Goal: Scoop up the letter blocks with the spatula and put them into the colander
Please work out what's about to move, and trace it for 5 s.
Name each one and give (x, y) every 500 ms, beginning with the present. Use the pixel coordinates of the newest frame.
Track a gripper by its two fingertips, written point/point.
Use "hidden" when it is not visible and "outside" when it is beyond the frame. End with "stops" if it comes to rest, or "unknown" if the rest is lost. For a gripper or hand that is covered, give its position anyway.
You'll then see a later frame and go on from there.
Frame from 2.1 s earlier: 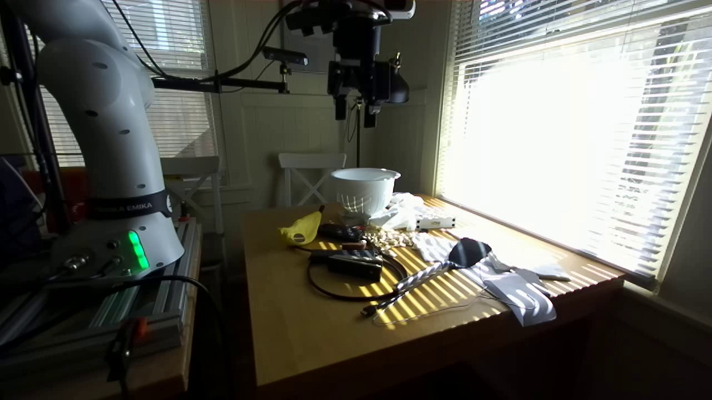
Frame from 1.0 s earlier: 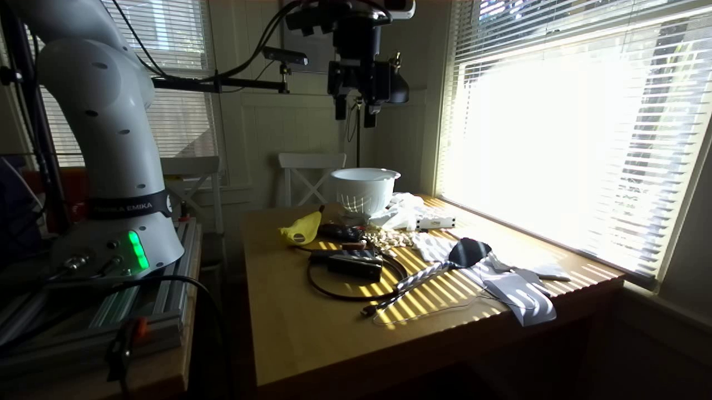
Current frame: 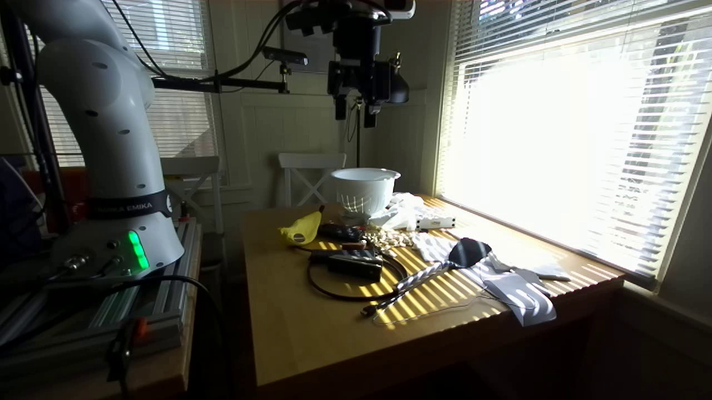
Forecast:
gripper: (369, 128)/(343, 121) (369, 128)/(343, 121) (369, 128)/(343, 121) (369, 128)/(343, 121) (397, 141)/(367, 138) (423, 170)/(386, 168) (425, 169)/(388, 168) (433, 177)/(395, 175) (441, 184)/(402, 182) (421, 214)/(389, 207) (432, 246)/(404, 235)

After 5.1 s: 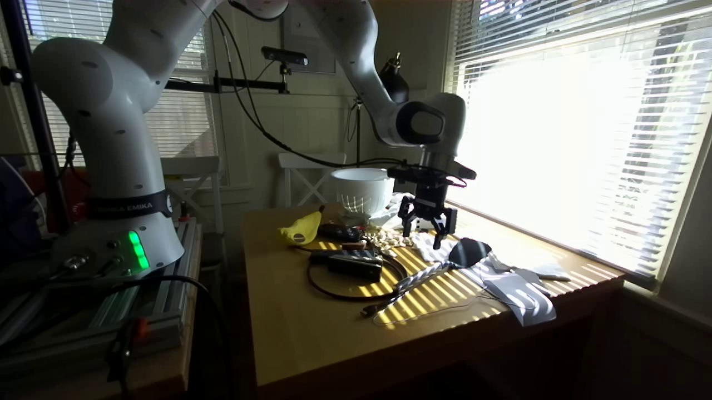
black spatula with grey handle: (447, 264) (447, 264) (447, 264) (447, 264) (448, 265) (448, 265) (452, 262) (446, 248) (435, 247) (434, 248) (430, 250)
gripper: (435, 248)/(407, 238) (443, 255)/(412, 245) (443, 270)/(413, 258) (452, 270)/(424, 257) (451, 276)/(428, 265) (446, 275)/(437, 271) (449, 273)/(442, 270) (447, 253)/(439, 252) (441, 260)/(432, 259) (442, 261)/(433, 261) (438, 257)/(429, 257)

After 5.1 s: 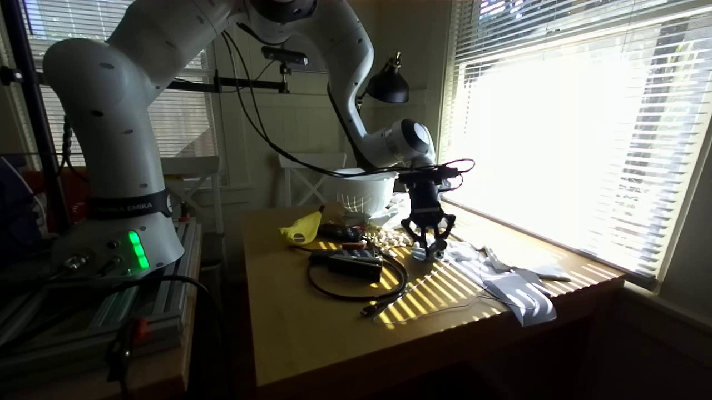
black spatula with grey handle: (429, 250) (435, 246) (430, 249) (425, 250) (419, 249) (411, 247) (415, 241) (426, 222) (435, 191) (431, 164) (421, 146)
gripper: (438, 256)/(430, 257) (447, 249)/(440, 252) (436, 254)/(429, 257) (432, 254)/(425, 257) (419, 251)/(413, 253) (408, 250)/(403, 252) (416, 246)/(410, 248) (431, 226)/(425, 228) (441, 196)/(435, 198) (436, 167)/(432, 169) (427, 148)/(424, 150)

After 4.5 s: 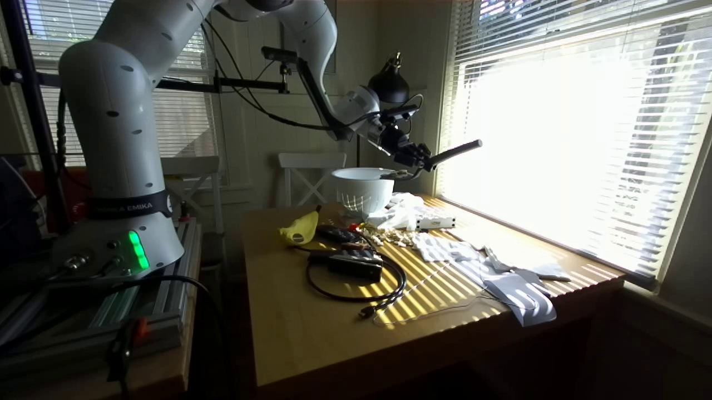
black spatula with grey handle: (431, 162) (420, 145) (416, 155) (411, 166) (402, 158) (393, 151) (391, 149) (397, 149) (407, 171) (417, 212) (428, 253)
gripper: (436, 165)/(432, 167) (426, 148)/(423, 149) (423, 150)/(419, 152) (416, 170)/(412, 171) (412, 154)/(407, 156) (400, 151)/(396, 154) (399, 148)/(396, 152) (406, 141)/(402, 146) (422, 162)/(416, 166) (420, 220)/(413, 223) (434, 258)/(427, 259)

